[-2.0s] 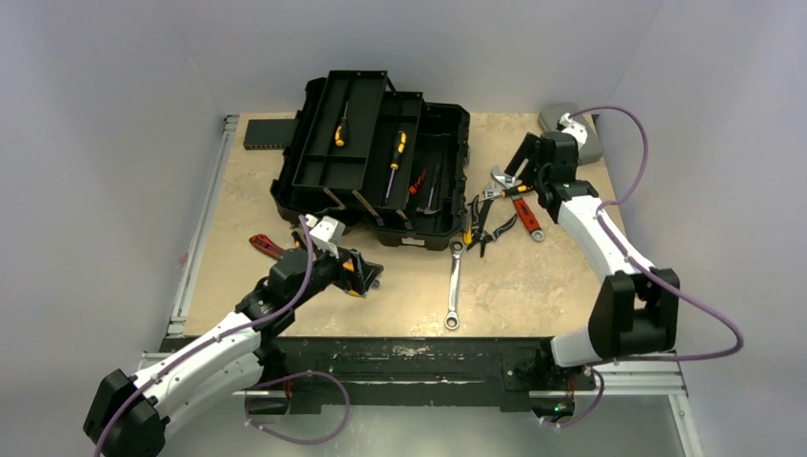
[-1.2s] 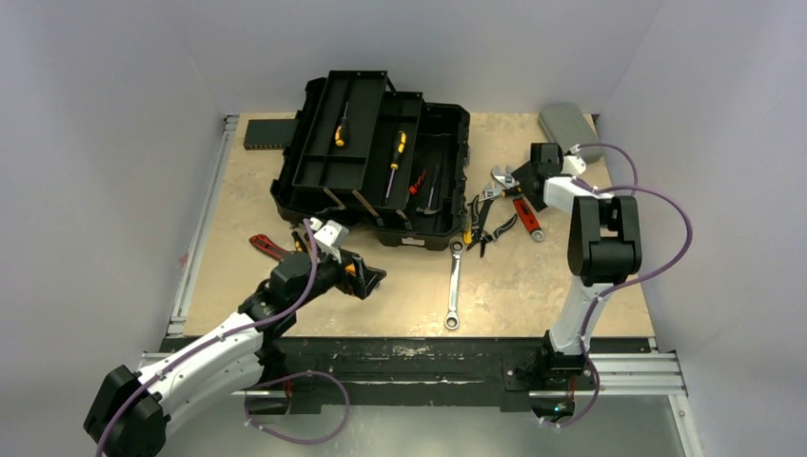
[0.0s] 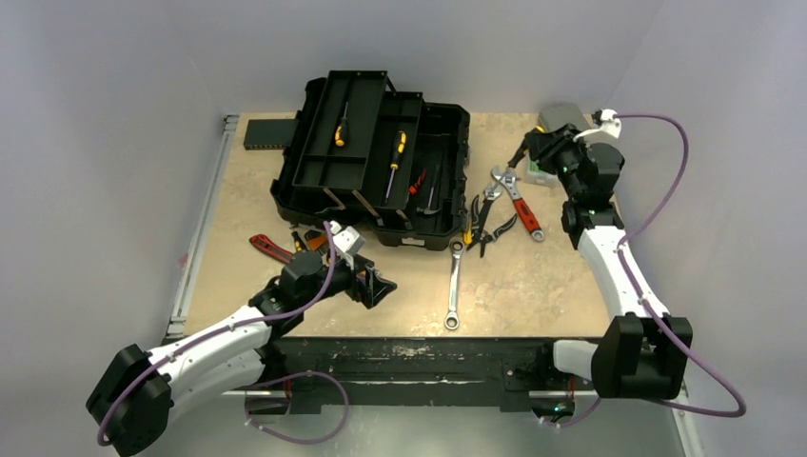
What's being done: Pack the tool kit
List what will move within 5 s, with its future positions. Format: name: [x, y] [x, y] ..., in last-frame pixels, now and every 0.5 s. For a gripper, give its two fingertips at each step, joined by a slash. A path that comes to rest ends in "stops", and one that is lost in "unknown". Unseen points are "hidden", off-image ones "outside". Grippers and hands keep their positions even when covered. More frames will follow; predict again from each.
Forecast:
yellow and black screwdriver: [526, 148] [455, 166] [414, 157] [384, 149] [374, 148] [372, 156] [369, 163] stops
robot's left gripper: [374, 263]/[395, 284] [373, 259]/[395, 280] [350, 243]/[377, 261] [344, 244]/[372, 260] [344, 245]/[373, 261] [351, 251]/[379, 269] [356, 255]/[383, 275] [360, 257]/[385, 277] [360, 255]/[385, 275] [359, 255]/[385, 275] [390, 247]/[413, 275]
robot's right gripper: [530, 135]/[537, 138] [457, 150]/[463, 150] [411, 117]/[418, 120] [391, 116]/[398, 119] [383, 120]/[404, 127] [443, 132]/[472, 135] [490, 194]/[518, 200] [487, 206]/[511, 209] [481, 196]/[501, 200] [503, 198]/[505, 199] [497, 189]/[515, 197]

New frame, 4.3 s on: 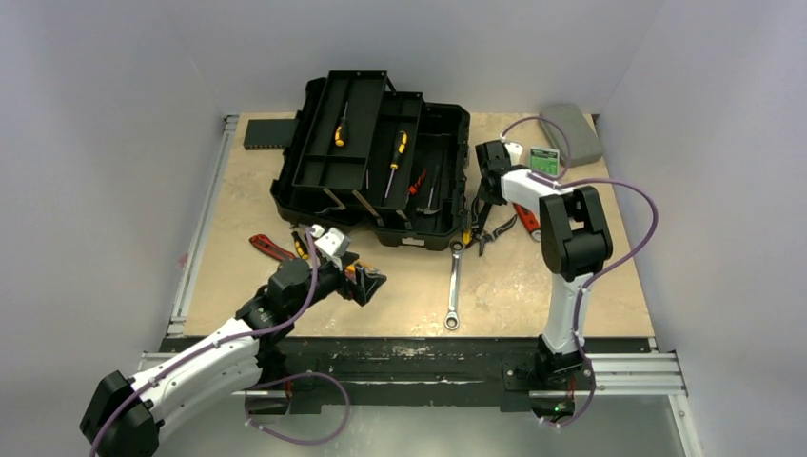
black and grey pliers: [492, 231] [492, 231] [492, 231] [490, 230] [490, 227] [497, 222] [488, 208] [456, 182] [440, 168] [432, 171] [430, 195]
robot's left gripper: [359, 255]/[385, 276] [372, 259]/[396, 282] [398, 243]/[422, 272] [392, 250]/[416, 278] [387, 243]/[413, 271] [385, 242]/[412, 270] [385, 242]/[412, 270] [365, 236]/[397, 258] [329, 228]/[367, 237] [326, 231]/[365, 238] [331, 232]/[370, 243]
robot's right gripper: [492, 198]/[496, 200] [506, 191]/[515, 195] [497, 212]/[514, 219] [507, 221]/[529, 238] [499, 228]/[509, 236] [514, 225]/[517, 227] [525, 202]/[528, 205] [490, 182]/[493, 184] [461, 170]/[464, 172] [462, 175]/[465, 177] [445, 175]/[466, 187]

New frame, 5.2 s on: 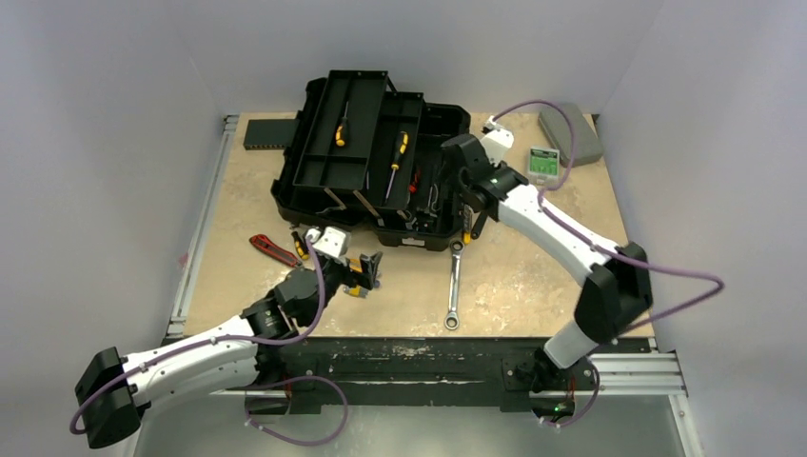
blue and red screwdriver: [356, 276] hidden hidden [356, 276] [356, 276] [348, 267] [336, 250] [323, 233] [331, 180] [346, 118] [355, 118]
robot's left gripper: [344, 235]/[381, 251] [369, 240]/[401, 264] [337, 254]/[371, 243] [329, 283]/[345, 264] [335, 283]/[347, 265] [347, 266]/[348, 263] [325, 273]/[326, 271] [320, 228]/[323, 227] [347, 162]/[350, 162] [353, 92]/[356, 93] [366, 100]/[369, 101]
robot's right gripper: [451, 171]/[475, 183] [478, 228]/[503, 233] [464, 249]/[484, 250] [465, 247]/[484, 248] [468, 249]/[486, 251] [470, 248]/[488, 250] stops

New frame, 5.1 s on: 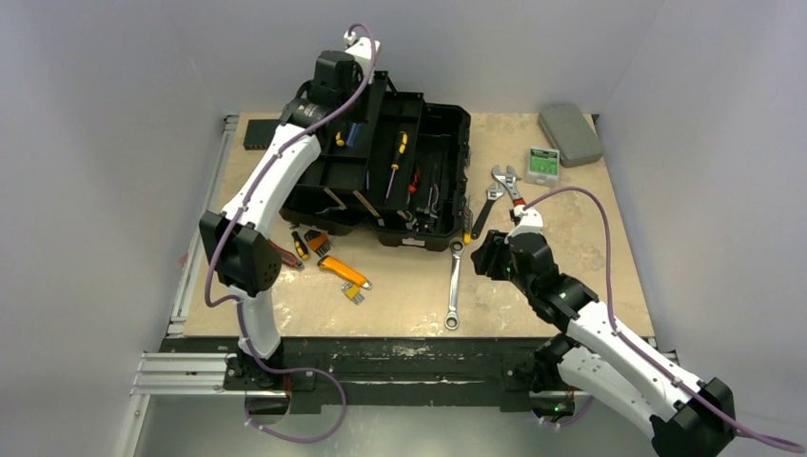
orange utility knife: [344, 271] [344, 271] [344, 271] [344, 271] [344, 271] [344, 271] [344, 271] [344, 271] [346, 269] [324, 271] [309, 243]
robot's left gripper: [364, 103]/[366, 104] [349, 103]/[375, 107] [339, 87]/[379, 89] [328, 156]/[367, 152] [311, 250]/[347, 244] [317, 292]/[349, 278] [319, 293]/[341, 270] [329, 278]/[342, 257] [337, 270]/[341, 262] [310, 271]/[315, 263] [296, 233]/[304, 229]

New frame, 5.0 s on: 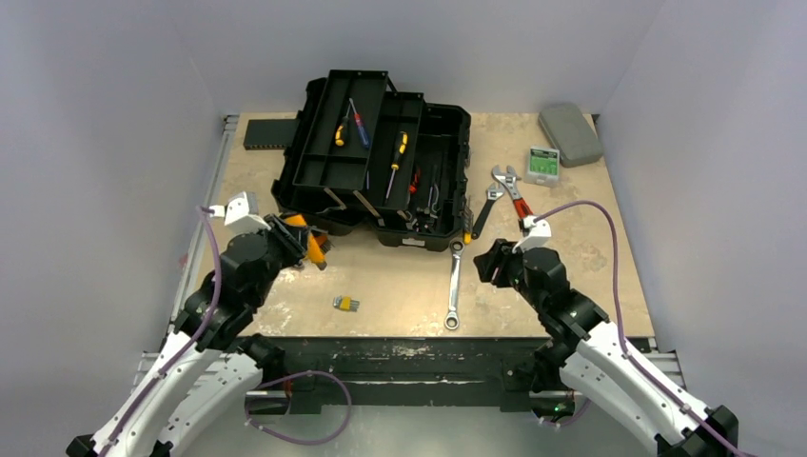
orange utility knife: [308, 241] [329, 162] [341, 96] [364, 71] [361, 82] [360, 93] [359, 105] [358, 115] stops
robot's left gripper: [297, 230]/[306, 227] [322, 149]/[334, 151] [335, 82]/[346, 82] [358, 57]/[367, 57] [353, 70]/[362, 68] [354, 91]/[362, 90] [350, 97]/[372, 94] [340, 86]/[374, 82] [301, 138]/[336, 131] [282, 188]/[316, 174] [256, 143]/[268, 115]
robot's right gripper: [475, 258]/[492, 258] [468, 251]/[485, 249] [469, 251]/[486, 249] [464, 252]/[481, 250] [461, 251]/[478, 249] [462, 249]/[480, 247] [463, 247]/[481, 245] [468, 250]/[486, 248] [471, 251]/[489, 249] [466, 253]/[486, 251] [454, 230]/[473, 228]

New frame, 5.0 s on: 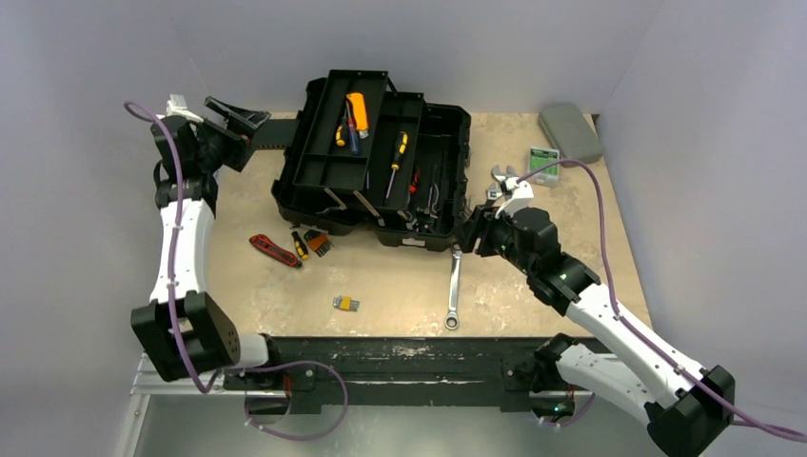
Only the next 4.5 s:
blue and red screwdriver: [352, 128] [352, 128] [352, 128] [352, 128] [352, 128] [352, 128] [352, 128] [357, 126] [371, 122] [396, 126]
orange utility knife: [358, 115] [358, 115] [358, 115] [358, 115] [358, 115] [358, 115] [358, 115] [363, 114] [377, 110] [403, 113]
black cantilever toolbox: [372, 160] [372, 160] [372, 160] [372, 160] [372, 160] [372, 160] [372, 160] [374, 159] [378, 156] [386, 150]
robot's left gripper: [256, 142]/[267, 114] [253, 139]/[269, 112] [266, 140]/[271, 113] [275, 155]/[276, 127] [283, 170]/[281, 140] [269, 163]/[269, 158] [290, 169]/[290, 168] [304, 167]/[304, 166] [304, 145]/[304, 144] [314, 118]/[314, 117]
robot's right gripper: [453, 229]/[472, 227] [452, 209]/[472, 208] [483, 168]/[500, 176] [461, 189]/[474, 198] [450, 192]/[463, 199] stops

